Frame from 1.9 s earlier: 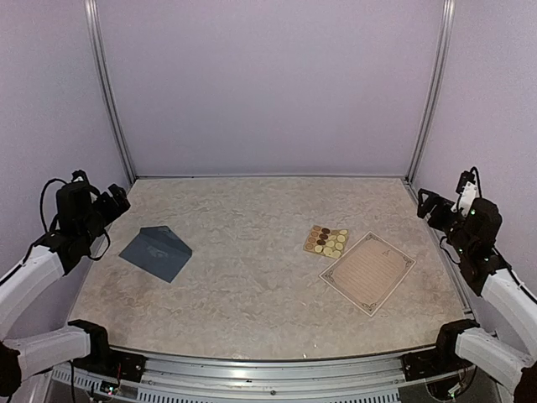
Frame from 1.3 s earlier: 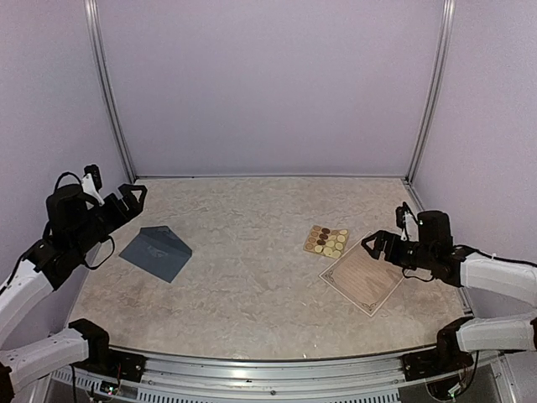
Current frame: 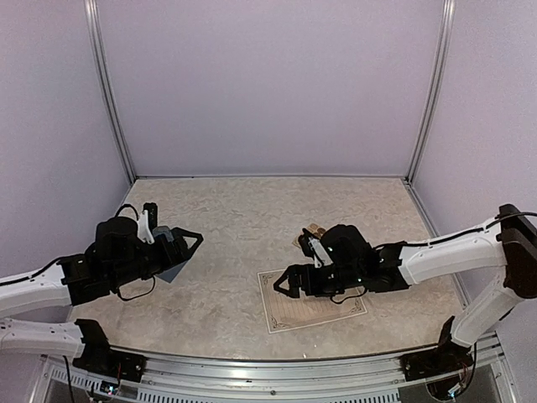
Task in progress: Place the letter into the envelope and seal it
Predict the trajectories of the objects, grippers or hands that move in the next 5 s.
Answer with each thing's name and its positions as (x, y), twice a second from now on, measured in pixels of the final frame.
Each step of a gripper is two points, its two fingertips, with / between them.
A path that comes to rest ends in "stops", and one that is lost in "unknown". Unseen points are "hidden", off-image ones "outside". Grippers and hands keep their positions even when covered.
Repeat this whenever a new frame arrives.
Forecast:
beige letter paper: (311, 295) (311, 295) (311, 295) (309, 292) (303, 287) (296, 283) (281, 288) (256, 292) stops
robot's left gripper: (179, 249)/(201, 237) (222, 286)/(240, 281) (248, 295)/(263, 290) (259, 298)/(273, 294) (261, 299)/(274, 295) (262, 299)/(273, 295) (253, 295)/(266, 292) (232, 281)/(251, 279) (236, 283)/(253, 282) (244, 279)/(255, 279) (245, 279)/(255, 279)
robot's right gripper: (276, 285)/(302, 287) (342, 273)/(366, 278) (345, 282)/(366, 288) (338, 281)/(356, 288) (328, 283)/(344, 290) (311, 291)/(328, 297) (304, 293)/(323, 298) (313, 278)/(337, 281) (300, 269)/(318, 270) (292, 262)/(307, 262) (285, 268)/(297, 268)

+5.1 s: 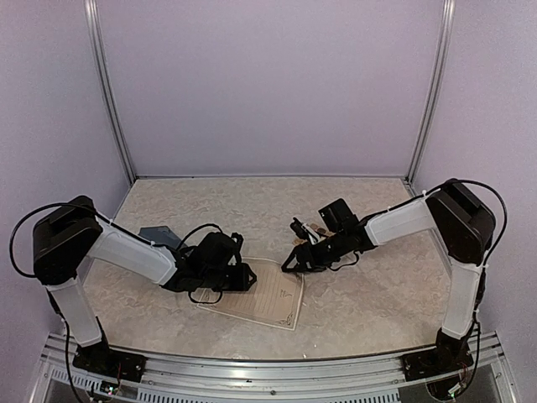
beige letter paper: (254, 291) (253, 291) (253, 294) (253, 296) (253, 298) (253, 300) (256, 300) (265, 275) (274, 280) (272, 284) (263, 260)
sheet of round seal stickers: (318, 241) (318, 241) (318, 241) (317, 241) (316, 241) (315, 241) (308, 239) (298, 238) hidden hidden hidden
robot's left gripper: (245, 279)/(255, 279) (246, 279)/(256, 278) (247, 280)/(256, 279) (237, 283)/(247, 283) (240, 287)/(248, 286) (242, 287)/(250, 286) (242, 288)/(253, 288) (205, 238)/(229, 238) (218, 240)/(237, 251) (232, 249)/(238, 259) (229, 250)/(229, 251)
robot's right gripper: (283, 270)/(295, 270) (278, 276)/(290, 276) (278, 280)/(283, 280) (279, 281)/(279, 281) (278, 283)/(278, 283) (275, 288)/(279, 288) (271, 289)/(271, 289) (278, 264)/(278, 264) (291, 275)/(291, 275) (295, 282)/(295, 282) (303, 261)/(303, 258)

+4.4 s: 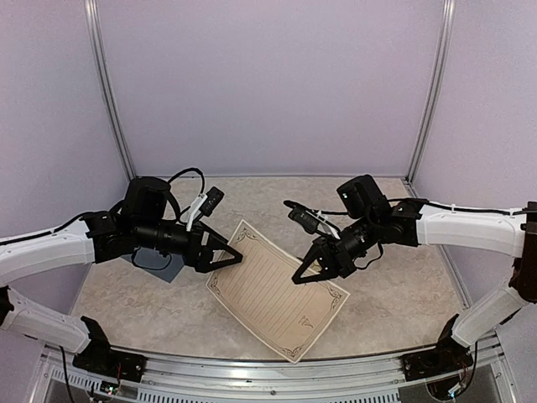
beige letter paper: (274, 290) (265, 265) (256, 240) (251, 220) (264, 222) (271, 225) (269, 232) (254, 233) (248, 232) (248, 225) (252, 226)
robot's left gripper: (228, 244)/(241, 258) (234, 256)/(234, 256) (216, 220)/(216, 221) (214, 200)/(214, 200) (211, 191)/(211, 191) (211, 194)/(211, 194) (213, 197)/(213, 197) (214, 200)/(215, 200) (209, 198)/(210, 198) (197, 194)/(197, 194) (199, 200)/(199, 200)
robot's right gripper: (294, 281)/(294, 281) (295, 274)/(295, 273) (317, 233)/(326, 231) (312, 240)/(326, 245) (293, 243)/(297, 243) (304, 240)/(302, 237) (302, 255)/(292, 246) (296, 266)/(277, 249) (282, 256)/(272, 240) (295, 257)/(281, 242) (288, 251)/(282, 240)

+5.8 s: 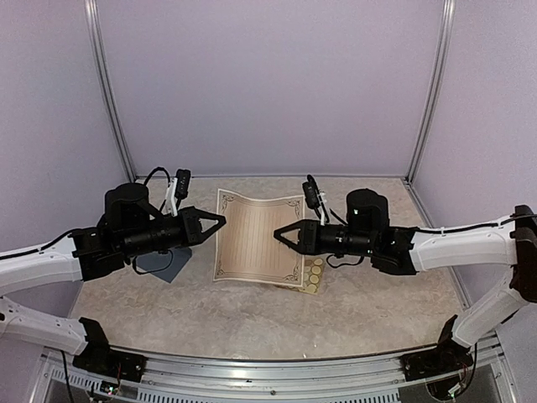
beige letter paper: (258, 240) (256, 247) (270, 257) (283, 267) (281, 273) (271, 277) (267, 280) (265, 280) (264, 280) (264, 277) (265, 275)
sheet of round seal stickers: (300, 275) (300, 275) hidden hidden (303, 276) (301, 277) (297, 279) (294, 280) (291, 280) (287, 280) (286, 279)
robot's left gripper: (224, 220)/(224, 220) (240, 228)/(240, 228) (249, 235)/(249, 235) (254, 245)/(254, 245) (252, 257)/(252, 256) (230, 258)/(230, 257) (231, 261)/(232, 261) (233, 261)/(234, 261) (253, 262)/(253, 262) (272, 264)/(272, 264) (280, 264)/(281, 264)
robot's right gripper: (274, 234)/(278, 234) (261, 242)/(273, 242) (249, 251)/(264, 252) (245, 262)/(264, 262) (263, 260)/(285, 260) (303, 274)/(319, 276) (303, 274)/(315, 277) (299, 277)/(308, 280) (294, 276)/(300, 279) (291, 277)/(297, 280) (288, 277)/(294, 280)

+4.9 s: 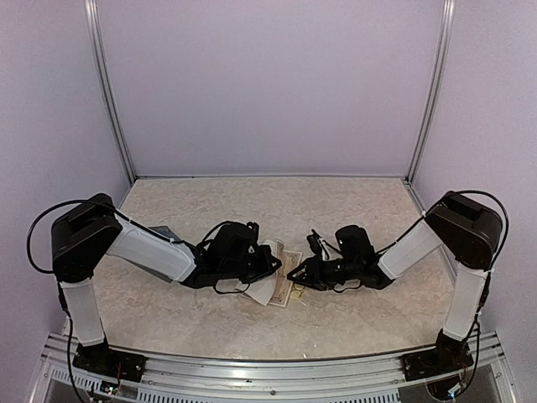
beige letter paper: (265, 275) (265, 274) (265, 272) (263, 271) (264, 271) (264, 271) (264, 271) (265, 271) (268, 269) (269, 257) (270, 260)
robot's left gripper: (279, 263)/(280, 263) (283, 262)/(284, 261) (284, 262)/(285, 262) (280, 266)/(280, 266) (278, 274)/(285, 272) (279, 274)/(288, 271) (279, 274)/(288, 271) (280, 275)/(289, 271) (273, 274)/(288, 270) (233, 218)/(253, 218) (233, 230)/(251, 237)
robot's right gripper: (288, 277)/(294, 280) (286, 276)/(293, 279) (288, 274)/(297, 277) (291, 252)/(304, 255) (294, 249)/(308, 254) (291, 250)/(302, 255) (291, 256)/(299, 259) (293, 261)/(295, 262) (296, 260)/(296, 260) (300, 229)/(300, 229) (299, 239)/(299, 239)

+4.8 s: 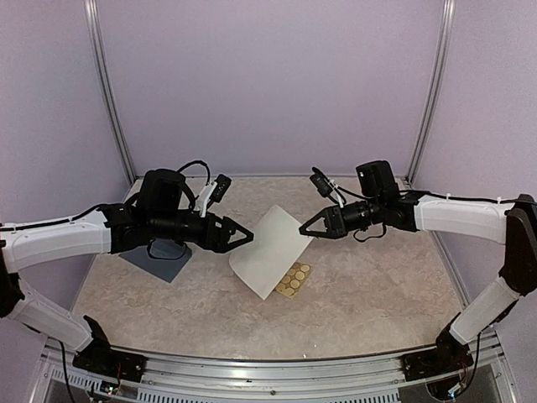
beige letter paper: (271, 251) (269, 271) (268, 291) (275, 302) (273, 298) (273, 296) (277, 297) (279, 297) (276, 293) (269, 268) (267, 254)
robot's left gripper: (235, 230)/(252, 236) (241, 243)/(258, 251) (256, 249)/(264, 265) (274, 271)/(271, 287) (268, 265)/(279, 280) (254, 280)/(273, 289) (251, 285)/(270, 289) (262, 290)/(274, 292) (267, 286)/(272, 286) (257, 255)/(260, 256) (256, 249)/(258, 251)
robot's right gripper: (301, 231)/(301, 231) (291, 256)/(291, 256) (293, 265)/(293, 265) (296, 264)/(296, 264) (281, 265)/(281, 265) (290, 275)/(290, 275) (292, 277)/(292, 276) (291, 276)/(291, 276) (289, 270)/(289, 270) (310, 240)/(318, 235) (297, 251)/(301, 246)

